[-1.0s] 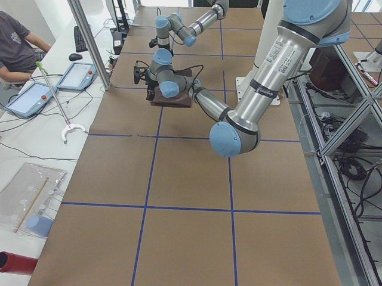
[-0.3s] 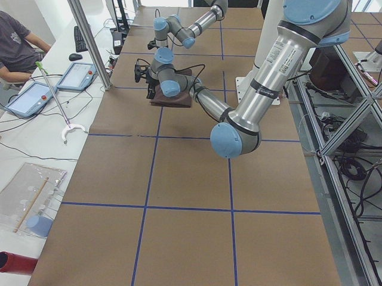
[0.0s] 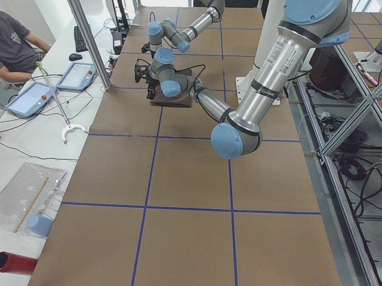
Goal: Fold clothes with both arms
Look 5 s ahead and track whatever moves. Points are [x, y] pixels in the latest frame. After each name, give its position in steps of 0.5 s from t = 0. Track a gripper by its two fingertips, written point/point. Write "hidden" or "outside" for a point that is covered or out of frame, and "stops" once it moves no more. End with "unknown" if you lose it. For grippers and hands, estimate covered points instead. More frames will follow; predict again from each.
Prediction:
robot's left gripper: [148, 98]/[148, 84] [148, 98]/[148, 84] [148, 97]/[148, 83] [149, 97]/[148, 83] [149, 98]/[148, 84] [151, 102]/[150, 88] [150, 122]/[154, 108] [140, 156]/[150, 142] [141, 188]/[155, 172] [149, 212]/[160, 193] [158, 211]/[166, 191]
robot's right gripper: [156, 76]/[162, 71] [157, 77]/[161, 73] [158, 76]/[159, 75] [157, 71]/[157, 71] [155, 67]/[156, 66] [146, 54]/[150, 48] [153, 32]/[156, 25] [170, 9]/[170, 2] [182, 2]/outside [188, 7]/[187, 3] [189, 7]/[189, 3]

